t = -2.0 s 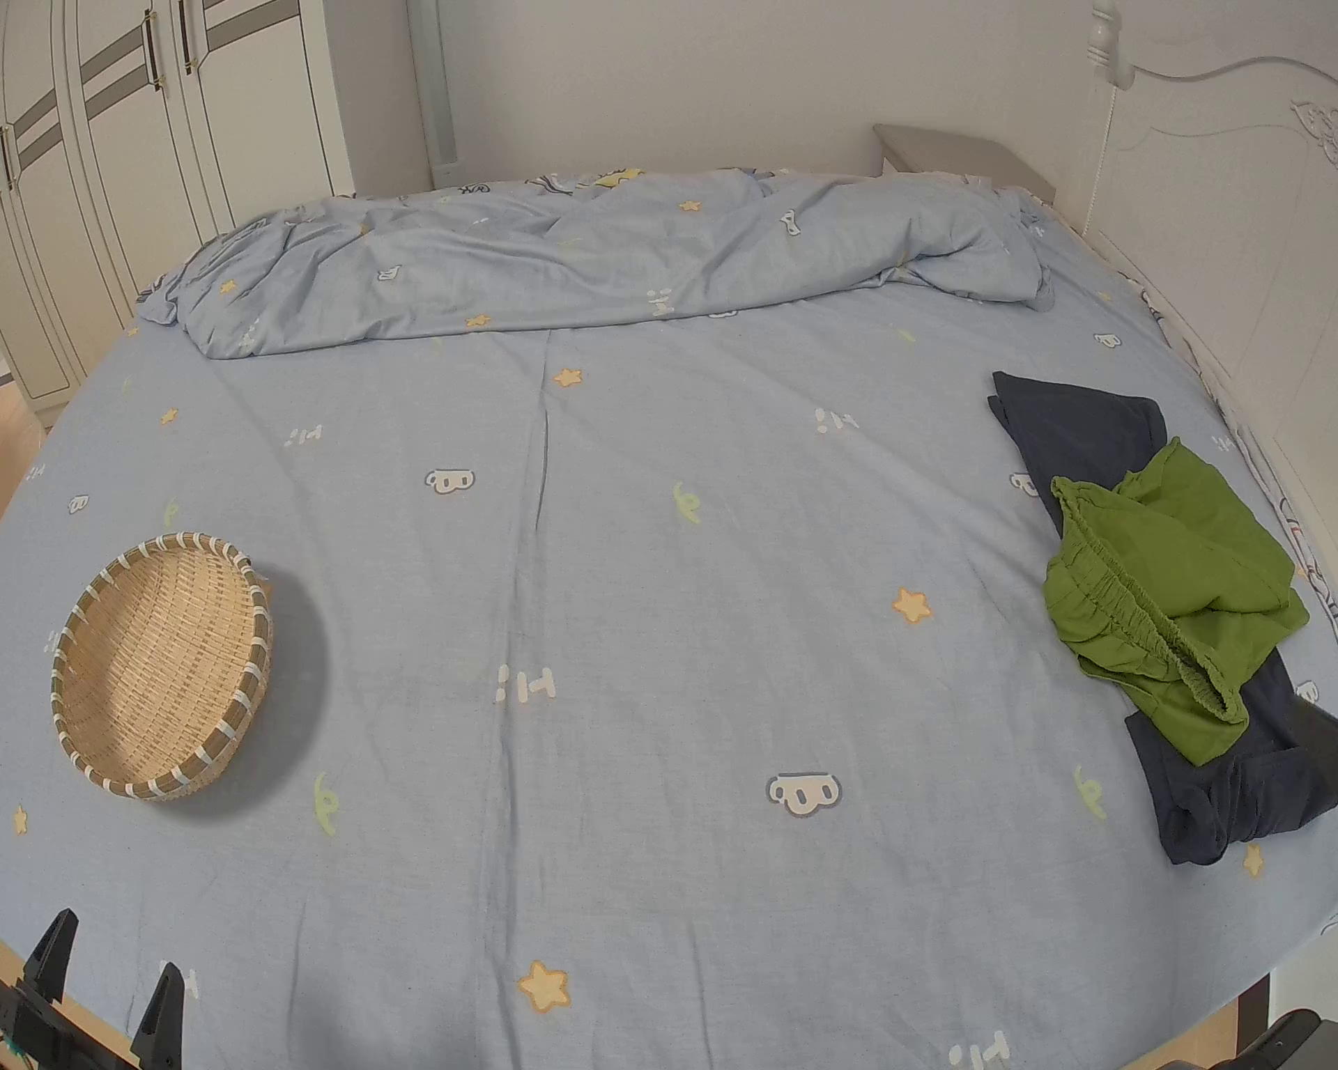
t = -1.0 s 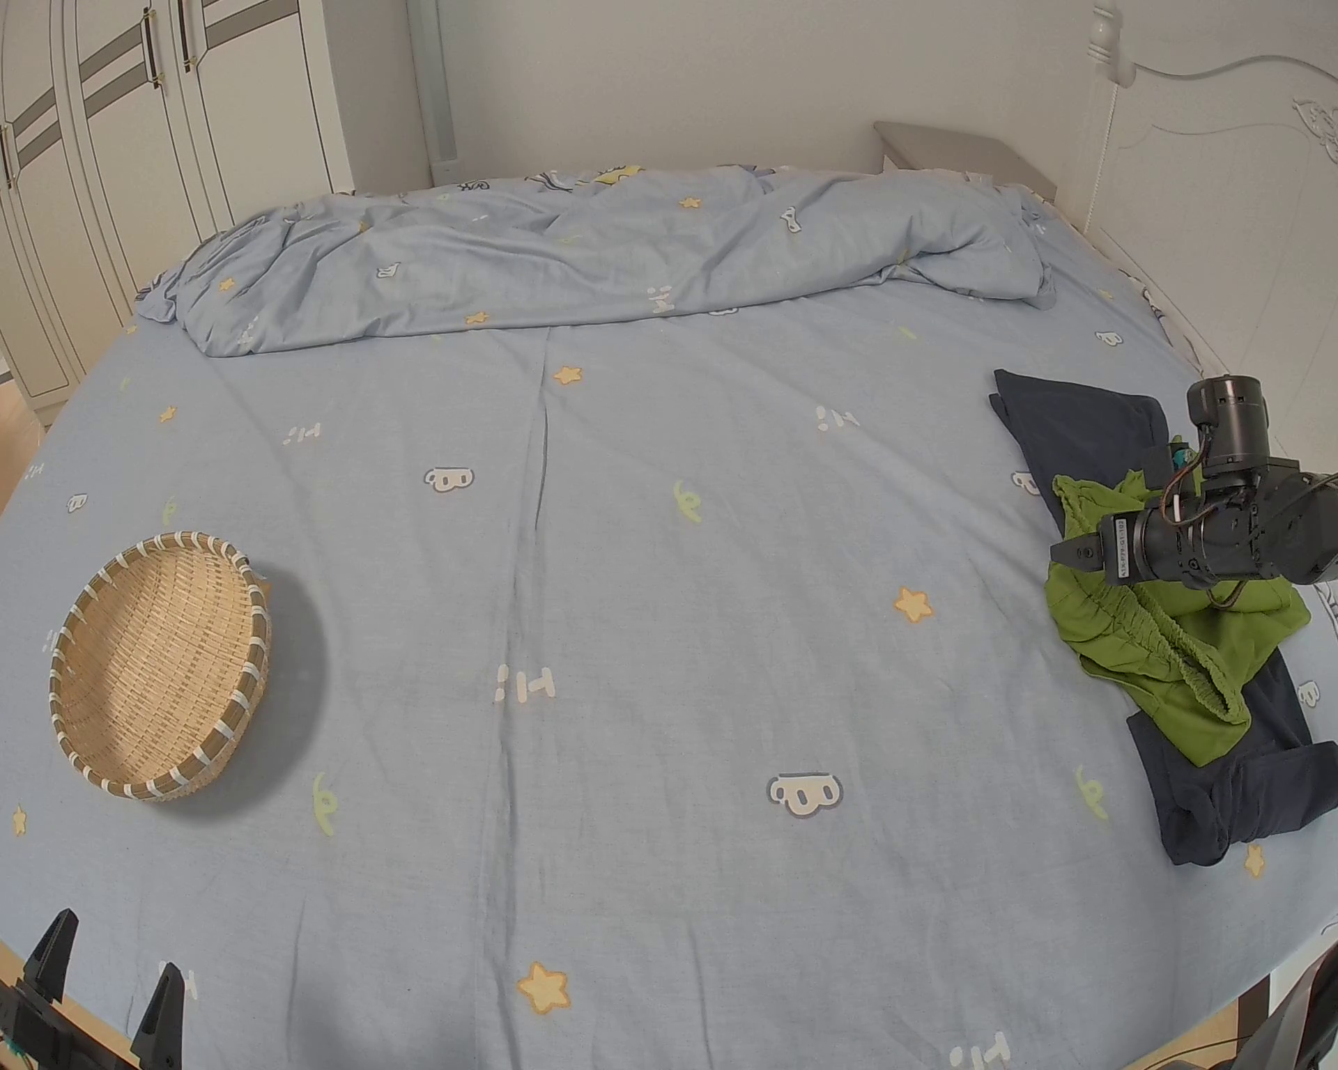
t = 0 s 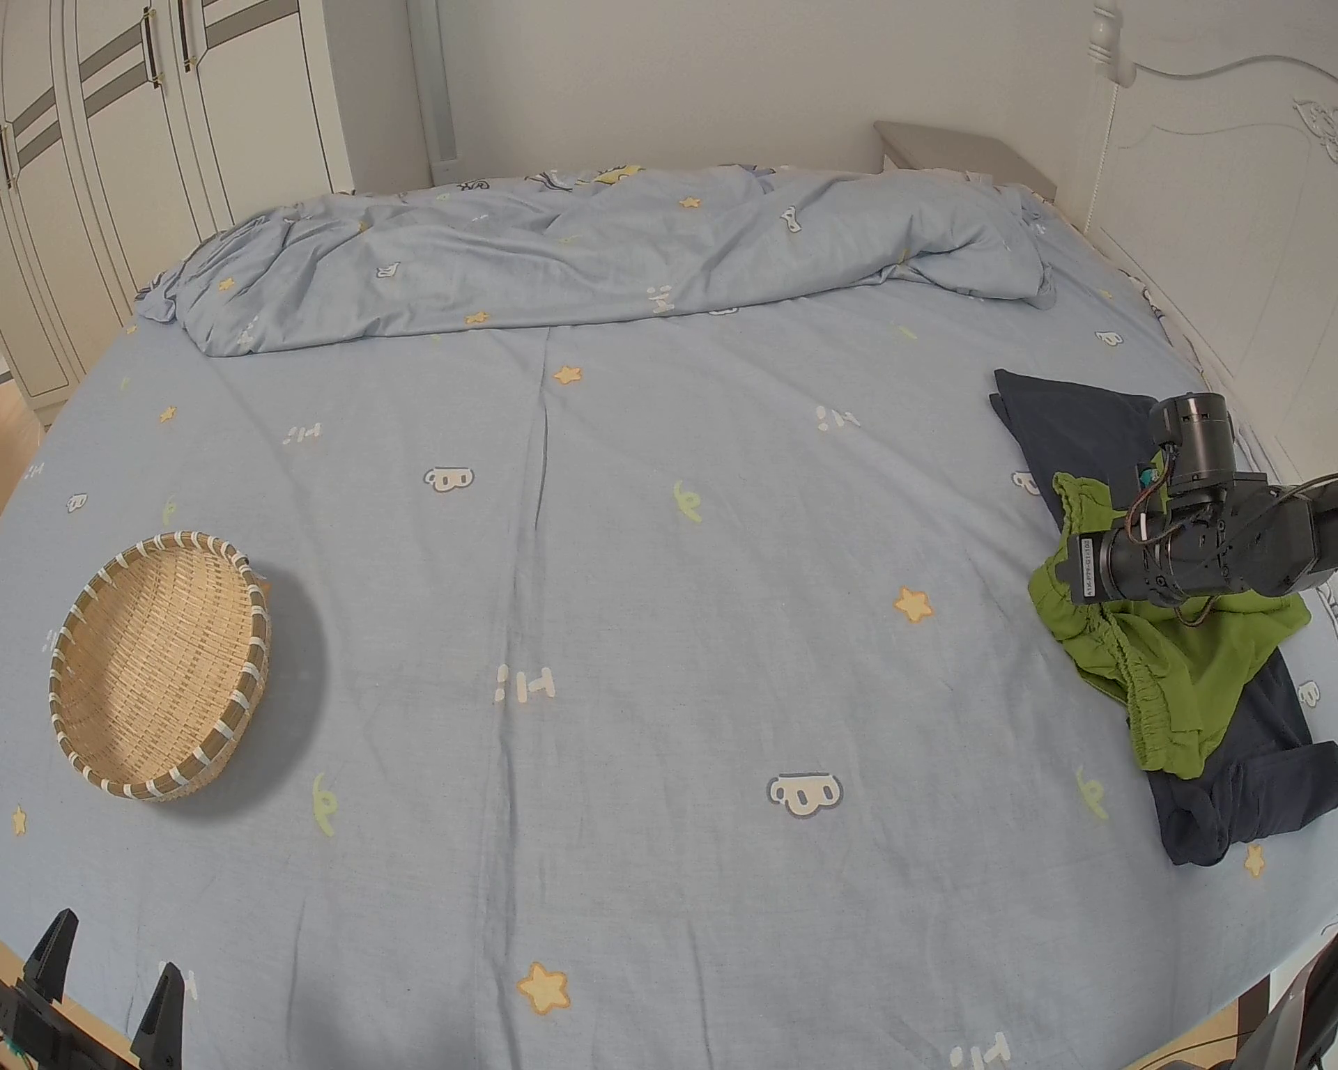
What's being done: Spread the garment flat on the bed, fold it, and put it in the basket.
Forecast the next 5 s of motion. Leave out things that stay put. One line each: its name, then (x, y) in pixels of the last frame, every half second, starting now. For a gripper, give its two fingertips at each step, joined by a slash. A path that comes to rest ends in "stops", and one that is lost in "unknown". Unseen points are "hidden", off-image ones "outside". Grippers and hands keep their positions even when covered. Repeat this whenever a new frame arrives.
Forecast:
green shorts: (1167, 602) (1087, 624) (974, 638) (876, 667) (803, 710) (744, 744) stops
robot's left gripper: (72, 907)/(169, 960) (72, 907)/(169, 960) (72, 907)/(169, 960) (72, 907)/(169, 959) (72, 907)/(169, 959) (71, 907)/(168, 959) outside/(30, 851) (279, 864)/(353, 887) (437, 868)/(533, 877) (481, 831)/(573, 827) (505, 901)/(600, 912)
robot's right gripper: (1060, 570)/(1067, 569) (951, 548)/(960, 547) (800, 469)/(813, 467) (627, 427)/(644, 427) (560, 562)/(579, 559) (479, 656)/(634, 620) (672, 595)/(802, 591) (879, 561)/(981, 592) (968, 589)/(1055, 622) (999, 579)/(1081, 615) (998, 591)/(1080, 624)

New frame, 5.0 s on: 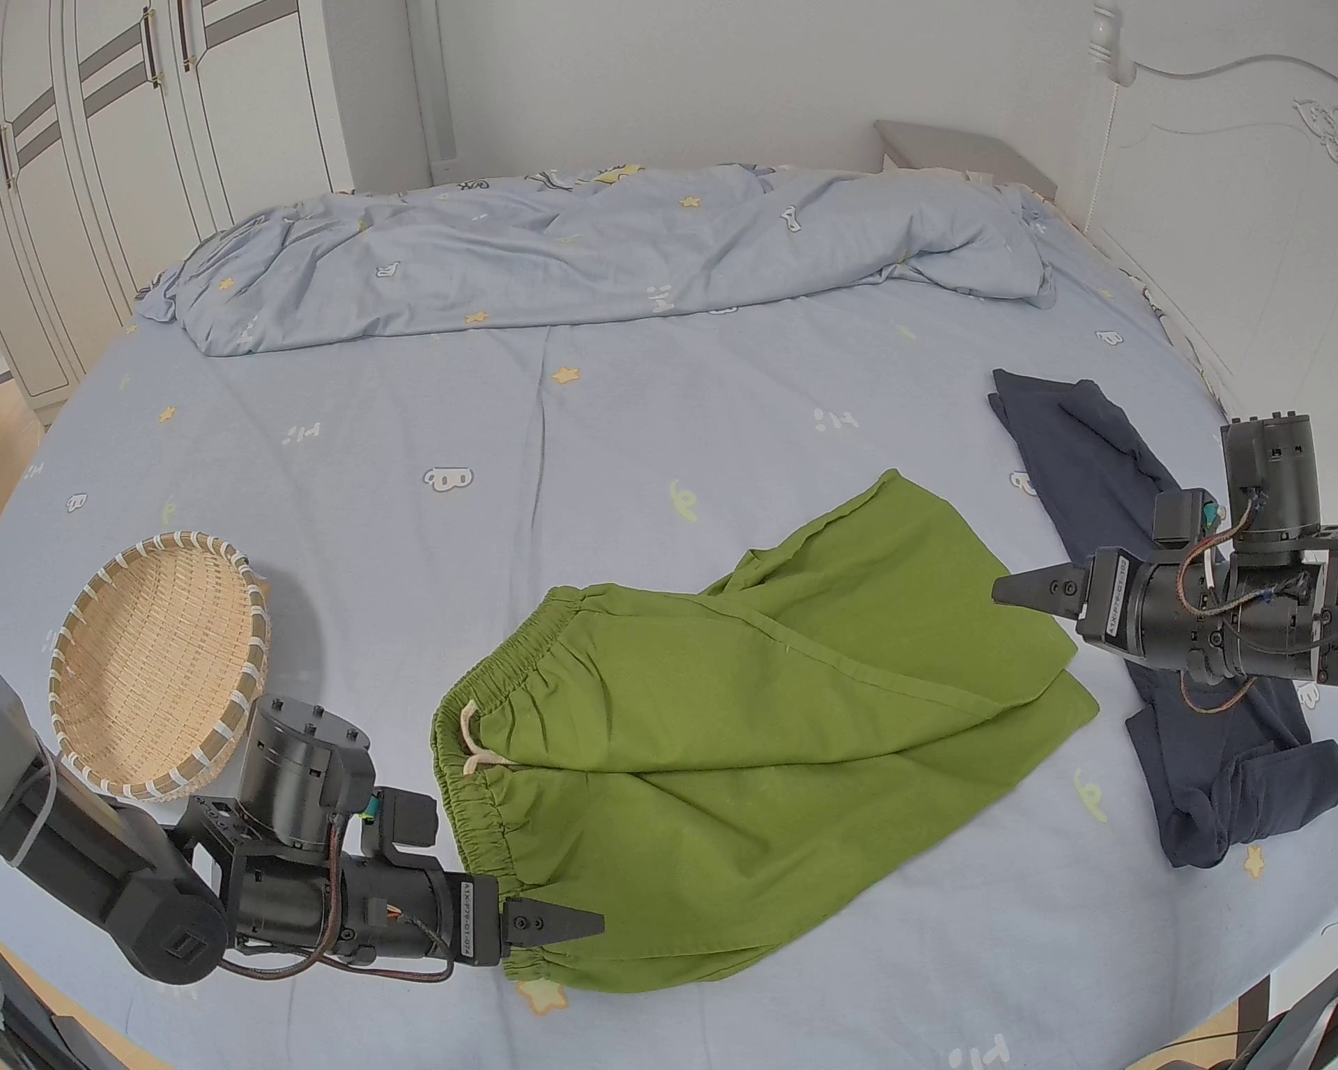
green shorts: (744, 744) (744, 744) (748, 750) (729, 759) (719, 760) (717, 759) (718, 760) (723, 784) (722, 860) (714, 893) (711, 905)
robot's left gripper: (505, 901)/(600, 912) (514, 909)/(596, 921) (523, 945)/(531, 947) (423, 949)/(430, 950) (409, 922)/(417, 922) (412, 923)/(419, 923) (412, 926)/(420, 927) (389, 931)/(397, 931) (327, 958)/(334, 959) (322, 1000)/(329, 1002) (340, 1031)/(350, 1035)
robot's right gripper: (998, 591)/(1080, 624) (999, 594)/(1081, 625) (996, 615)/(1076, 639) (1049, 648)/(1102, 676) (1025, 746)/(1078, 754) (1010, 751)/(1060, 763) (1040, 752)/(1044, 753) (1075, 795)/(1079, 796) (1084, 936)/(1090, 935) (1072, 984)/(1078, 982) (1046, 1006)/(1095, 985)

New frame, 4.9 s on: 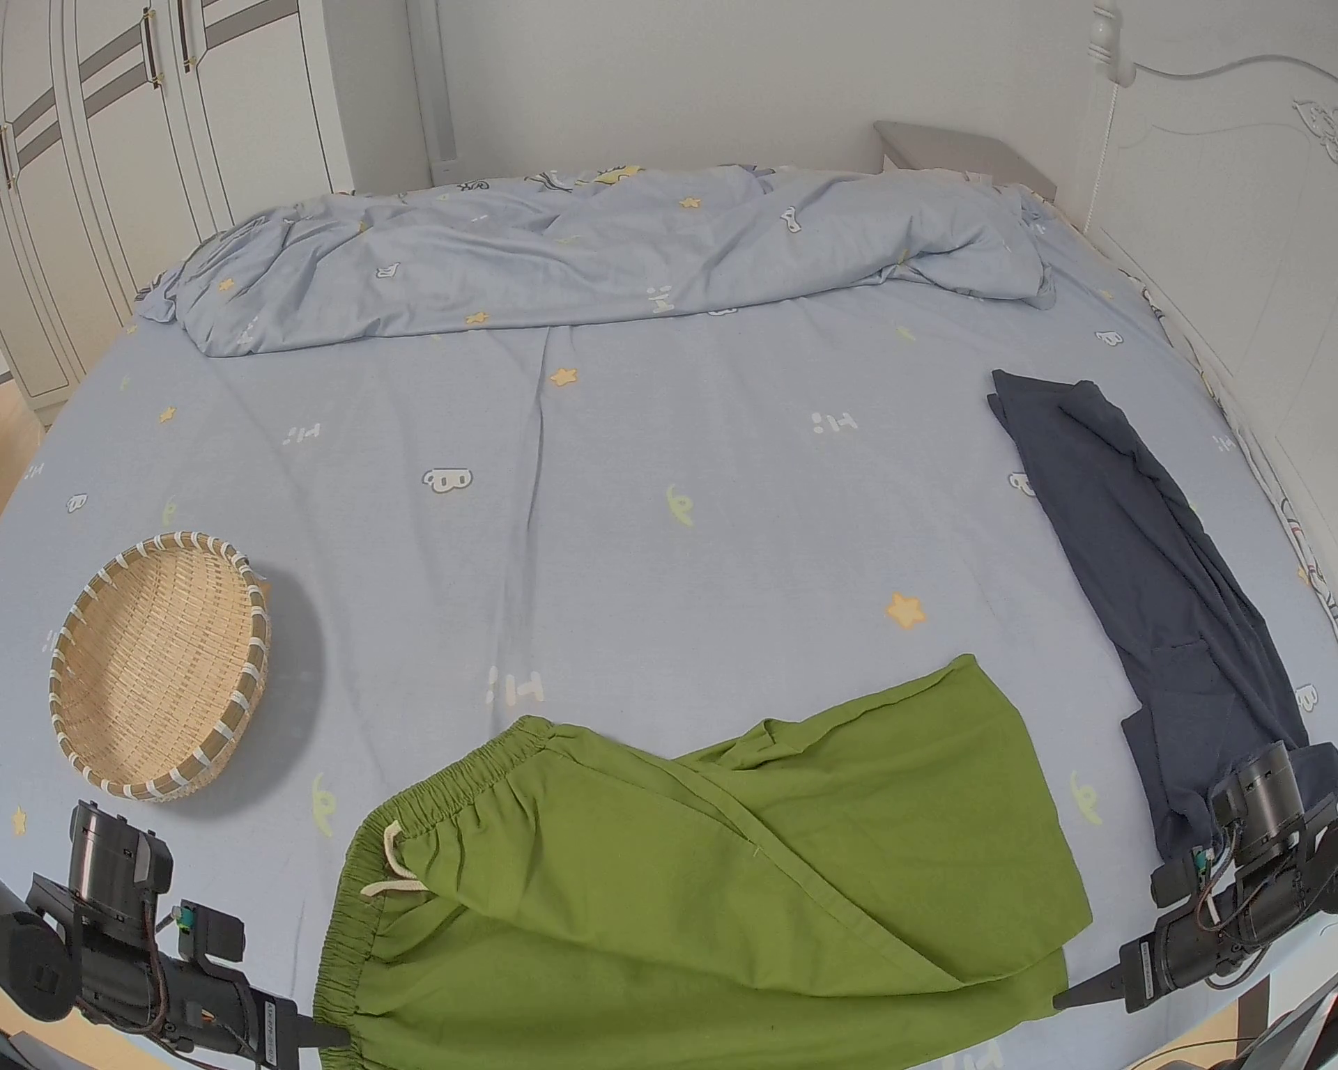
green shorts: (711, 905) (711, 905) (711, 905) (711, 905) (711, 905) (711, 905) (711, 905) (707, 897) (698, 889) (690, 881) (688, 880)
robot's left gripper: (337, 1025)/(344, 1027) (302, 1009)/(387, 1040) (256, 806)/(339, 827) (355, 631)/(434, 628) (471, 715)/(556, 727) (484, 745)/(569, 758) (520, 752)/(532, 753) (493, 714)/(501, 715) (406, 646)/(414, 644) (399, 659)/(407, 657) (402, 675)/(410, 674)
robot's right gripper: (1060, 1000)/(1084, 990) (1038, 1000)/(1104, 976) (1080, 773)/(1139, 775) (1079, 657)/(1138, 671) (1083, 639)/(1142, 654) (1087, 639)/(1147, 653) (1086, 643)/(1146, 656) (1083, 631)/(1143, 644) (1067, 610)/(1127, 626) (1053, 727)/(1110, 740) (1052, 772)/(1102, 788)

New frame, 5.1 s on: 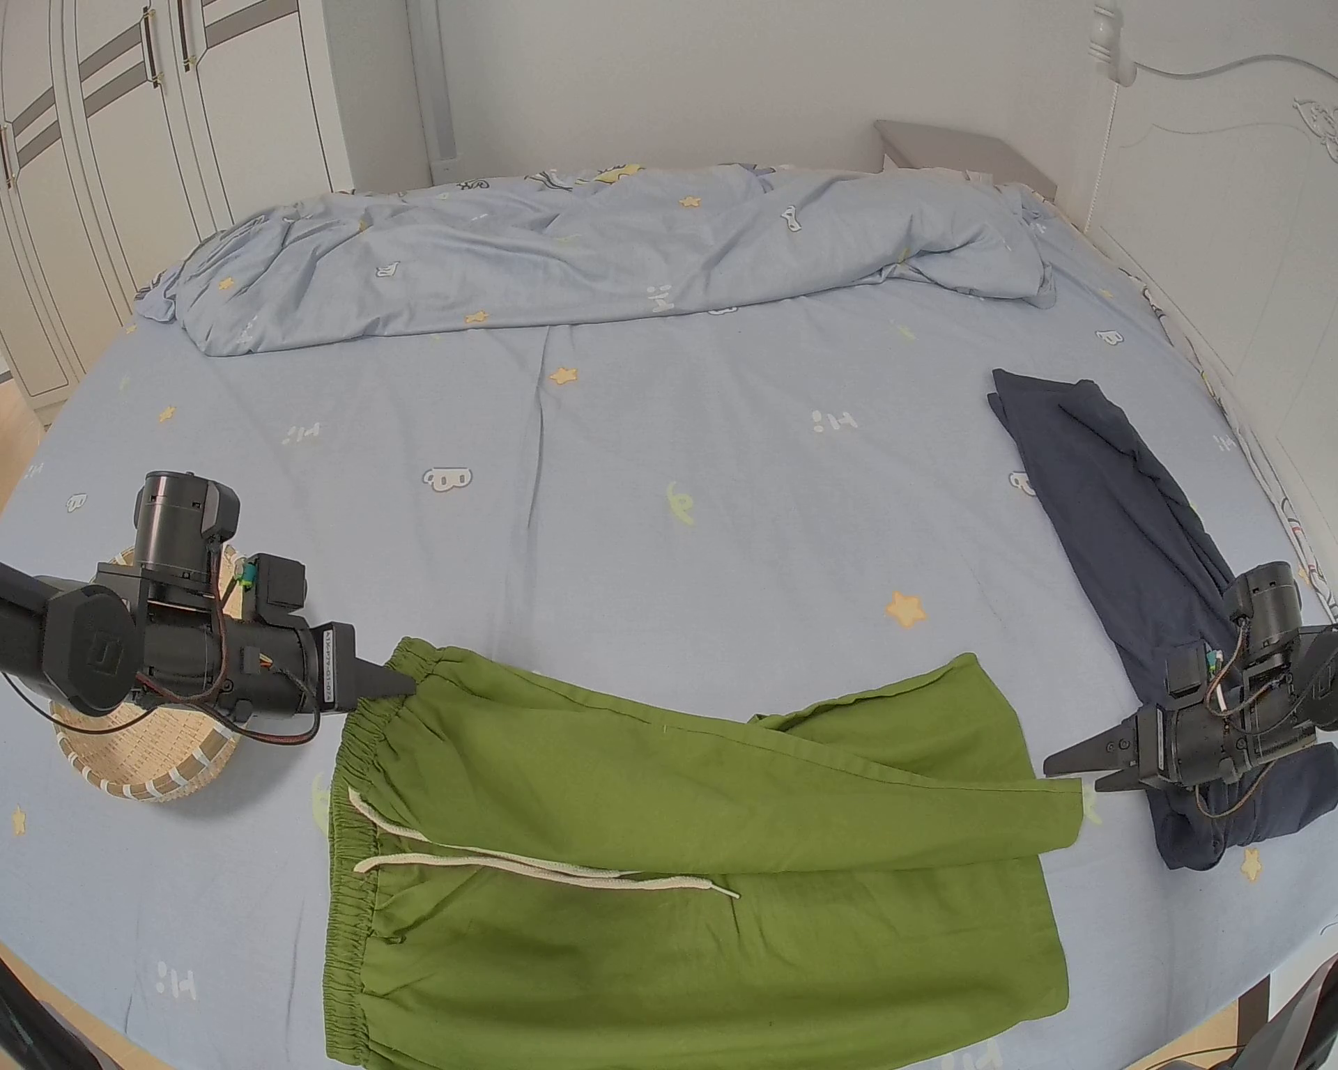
green shorts: (688, 880) (688, 880) (688, 880) (690, 878) (695, 867) (696, 846) (692, 814) (693, 797) (694, 780) stops
robot's left gripper: (403, 675)/(410, 674) (396, 671)/(403, 669) (396, 672)/(404, 671) (396, 670)/(403, 669) (394, 654)/(401, 653) (383, 644)/(389, 642) (355, 611)/(362, 610) (351, 580)/(358, 579) (347, 582)/(354, 581) (348, 590)/(356, 588) (327, 597)/(403, 583)
robot's right gripper: (1049, 768)/(1099, 784) (1029, 786)/(1075, 800) (1052, 789)/(1056, 790) (1098, 756)/(1101, 757) (1189, 729)/(1192, 729) (1147, 656)/(1151, 656) (1039, 505)/(1045, 506) (978, 456)/(984, 457) (956, 439)/(962, 440) (942, 446)/(947, 447) (905, 448)/(983, 456)

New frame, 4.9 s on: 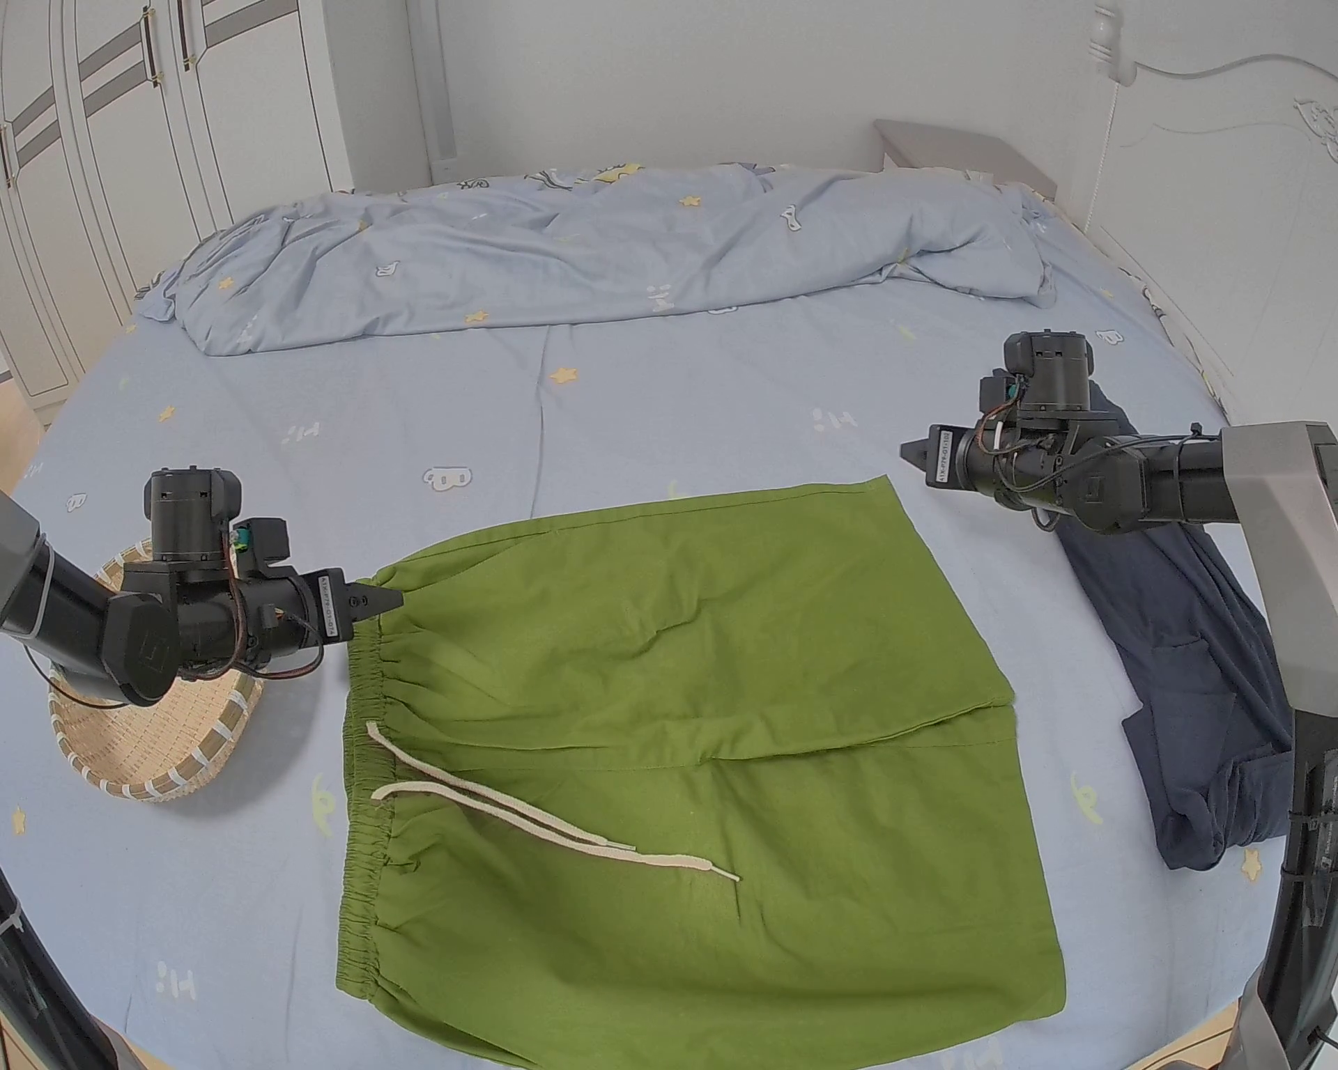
robot's left gripper: (333, 599)/(395, 587) (318, 587)/(400, 573) (317, 760)/(395, 742) (317, 921)/(387, 914) (351, 965)/(418, 962) (362, 965)/(424, 955) (374, 970)/(379, 969) (336, 968)/(341, 967) stops
robot's right gripper: (909, 450)/(972, 456) (922, 449)/(1004, 464) (969, 612)/(1048, 633) (1000, 675)/(1072, 697) (1003, 684)/(1075, 703) (1005, 688)/(1077, 706) (1005, 695)/(1077, 712) (1012, 813)/(1081, 821) (1016, 960)/(1082, 954) (997, 975)/(1060, 967) (979, 1000)/(1037, 993)

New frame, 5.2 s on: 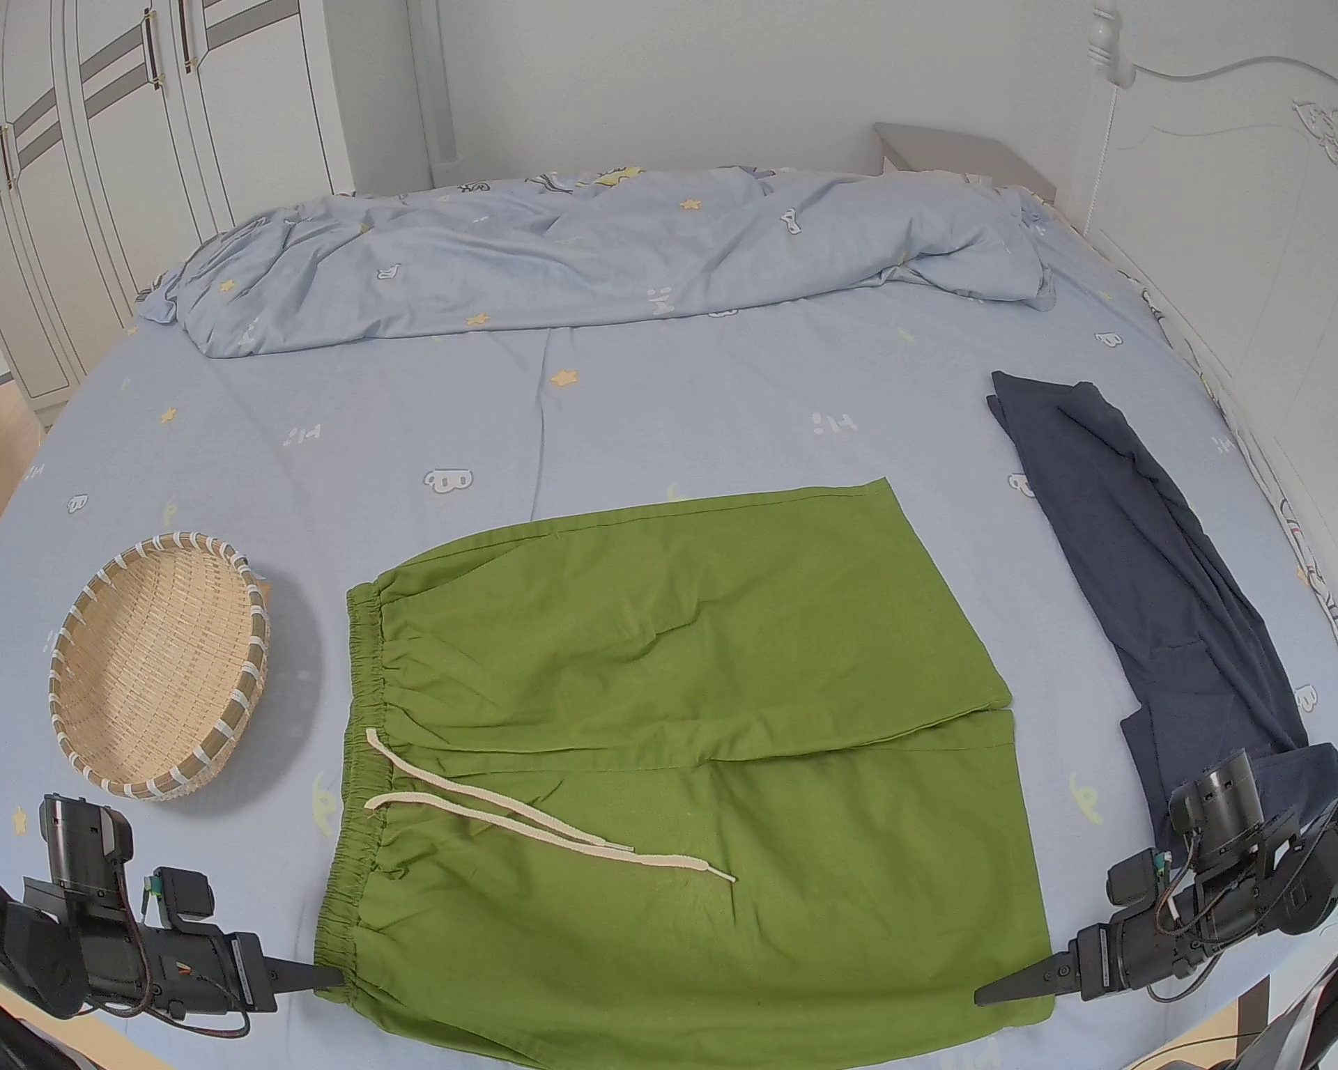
green shorts: (688, 782) (688, 782) (688, 798) (682, 764) (683, 705) (689, 643) (689, 635) (688, 637) stops
robot's left gripper: (331, 967)/(337, 966) (331, 966)/(336, 966) (326, 997)/(331, 997) (305, 949)/(310, 948) (276, 733)/(281, 729) (315, 620)/(320, 614) (334, 613)/(339, 607) (339, 621)/(343, 616) (338, 622)/(342, 617) (338, 621)/(342, 616) (327, 646)/(375, 590)
robot's right gripper: (980, 999)/(1039, 994) (1033, 987)/(1037, 986) (1042, 1038)/(1046, 1037) (1044, 952)/(1048, 951) (1034, 595)/(1038, 597) (977, 430)/(982, 433) (952, 454)/(957, 457) (936, 459)/(942, 461) (929, 469)/(934, 471) (915, 477)/(921, 479) (889, 474)/(938, 491)

